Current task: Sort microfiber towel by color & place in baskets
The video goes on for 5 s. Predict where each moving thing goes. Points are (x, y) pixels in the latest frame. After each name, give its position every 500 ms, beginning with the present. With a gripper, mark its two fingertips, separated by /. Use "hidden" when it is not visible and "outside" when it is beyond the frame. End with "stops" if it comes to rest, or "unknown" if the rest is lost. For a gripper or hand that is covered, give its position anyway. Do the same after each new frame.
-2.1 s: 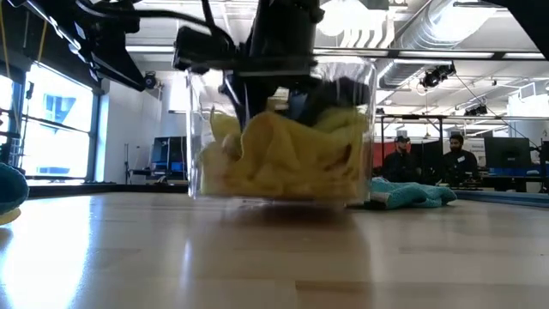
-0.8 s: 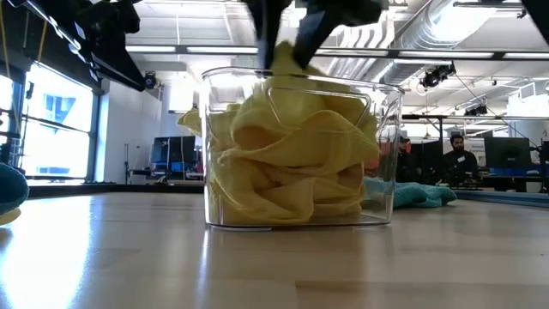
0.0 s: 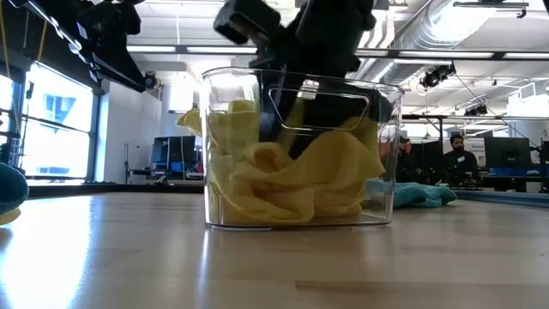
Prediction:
clear plastic basket: (302, 149) (304, 149) (304, 149) (304, 149) (304, 149) (299, 149) (299, 149) (298, 149) (306, 150) (329, 149) (329, 149)
yellow microfiber towel: (293, 168) (294, 149) (294, 144) (294, 142) (294, 154) (293, 172) (296, 170) (299, 168) (309, 169) (324, 165) (325, 160)
robot's right gripper: (262, 176)/(287, 187) (237, 42)/(257, 62) (271, 51)/(275, 54) (341, 36)/(341, 36) (294, 107)/(294, 107) (297, 215)/(297, 215) (293, 213)/(293, 213) (308, 216)/(308, 216) (322, 218)/(322, 218) (329, 174)/(329, 174) (332, 101)/(332, 101)

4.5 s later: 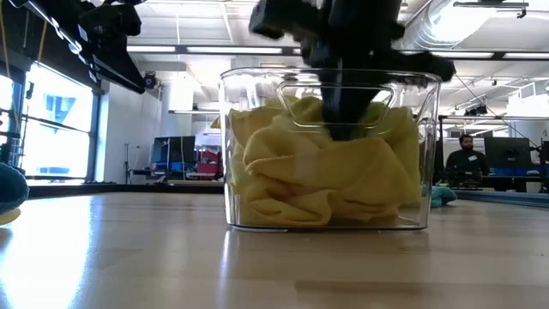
teal microfiber towel: (5, 187) (5, 187) (5, 187) (5, 187) (5, 187) (5, 187) (6, 172) (18, 130) (34, 84) (50, 52) (68, 74)
ribbed yellow microfiber towel: (4, 215) (4, 215) (4, 215) (4, 215) (4, 215) (4, 215) (4, 211) (17, 196) (36, 177) (53, 161) (63, 162)
robot's left gripper: (145, 91)/(146, 86) (145, 91)/(146, 86) (144, 90)/(145, 84) (168, 85)/(173, 78) (88, 92)/(103, 87) outside outside outside (28, 59)/(28, 59) (19, 29)/(19, 29) (85, 67)/(85, 67)
robot's right gripper: (329, 174)/(329, 174) (332, 101)/(332, 101) (424, 103)/(424, 103) (461, 143)/(461, 143) (465, 147)/(465, 147) (463, 146)/(463, 146) (463, 146)/(463, 146) (463, 146)/(463, 146) (461, 145)/(461, 145) (452, 140)/(452, 140) (450, 138)/(450, 138)

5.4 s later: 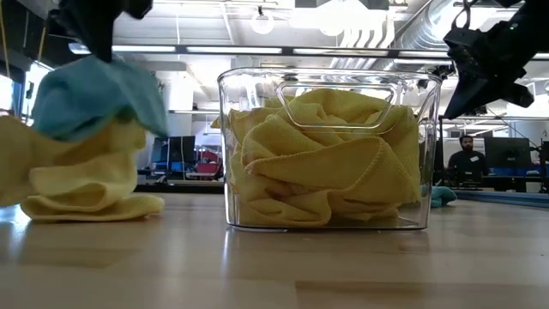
teal microfiber towel: (99, 98) (139, 89) (165, 180) (165, 180) (163, 179) (161, 179) (202, 91) hidden hidden hidden hidden
ribbed yellow microfiber towel: (74, 169) (101, 163) (86, 185) (86, 185) (86, 185) (86, 185) (99, 181) stops
robot's left gripper: (108, 66)/(108, 66) (141, 67)/(142, 66) (141, 72)/(145, 69) (114, 138)/(121, 136) (111, 188)/(120, 188) (117, 182)/(117, 182) (196, 44)/(196, 44) (266, 55)/(266, 55) (310, 87)/(310, 87) (314, 133)/(314, 133) (307, 149)/(312, 146)
robot's right gripper: (445, 136)/(445, 136) (442, 133)/(442, 133) (441, 136)/(441, 136) (436, 138)/(436, 138) (426, 141)/(427, 141) stops

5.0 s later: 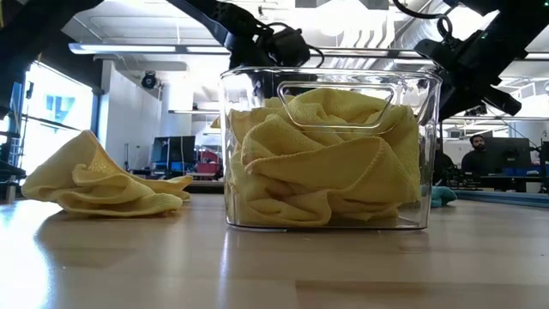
ribbed yellow microfiber towel: (99, 181) (99, 181) (99, 181) (99, 181) (98, 181) (92, 183) (85, 185) (128, 97) (225, 17) (286, 43) (323, 79)
robot's left gripper: (307, 149)/(312, 146) (306, 119)/(313, 113) (302, 117)/(312, 112) (257, 91)/(267, 88) (163, 107)/(176, 102) (126, 187)/(143, 186) (115, 208)/(124, 209) (138, 96)/(138, 96) outside (279, 7)/(279, 7) (333, 83)/(333, 83)

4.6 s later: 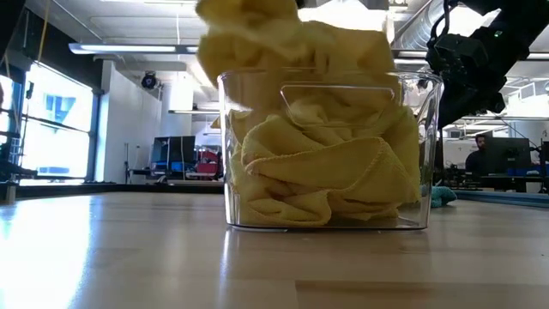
clear plastic basket: (329, 149) (329, 149) (329, 149) (329, 149) (329, 149) (329, 149) (329, 149) (329, 149) (329, 149) (340, 150) (340, 149)
yellow microfiber towel: (325, 160) (325, 165) (325, 166) (325, 166) (325, 166) (325, 166) (325, 170) (326, 175) (326, 177) (337, 177) (335, 179)
ribbed yellow microfiber towel: (296, 53) (330, 86) (331, 88) (324, 88) (320, 88) (320, 89) (318, 98) (316, 107) (316, 111) (328, 113) (328, 114)
robot's left gripper: (283, 33)/(283, 33) (343, 87)/(343, 87) (338, 99)/(349, 87) (328, 61)/(339, 46) (255, 47)/(260, 38) (145, 67)/(145, 55) (99, 53)/(94, 35) (104, 53)/(98, 36) (110, 60)/(106, 45) (116, 60)/(116, 45) (116, 60)/(117, 45)
robot's right gripper: (430, 147)/(430, 147) (430, 147)/(430, 147) (431, 147)/(431, 147) (424, 140)/(424, 140) (389, 70)/(389, 70) (324, 73)/(324, 73) (307, 199)/(307, 199) (299, 118)/(299, 118) (360, 102)/(360, 102) (385, 160)/(385, 160) (364, 194)/(364, 194)

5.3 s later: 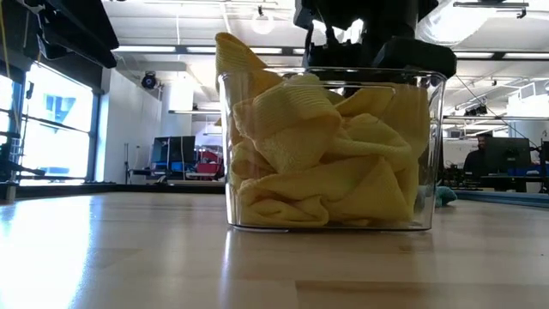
clear plastic basket: (331, 149) (326, 149) stops
ribbed yellow microfiber towel: (319, 114) (314, 111) (309, 108) (309, 109) (307, 118) (309, 113) (312, 112) (314, 117) stops
robot's left gripper: (115, 64)/(116, 49) (106, 78)/(104, 64) (89, 76)/(82, 60) (91, 76)/(82, 61) (91, 76)/(83, 61) (91, 76)/(83, 61) (102, 77)/(96, 63) stops
robot's right gripper: (360, 204)/(360, 204) (352, 128)/(352, 128) (306, 76)/(306, 76) (270, 133)/(270, 133) (274, 211)/(274, 211) (278, 143)/(278, 143) (249, 98)/(249, 98) (254, 192)/(254, 192) (258, 137)/(258, 137) (340, 119)/(340, 119) (325, 196)/(325, 196)

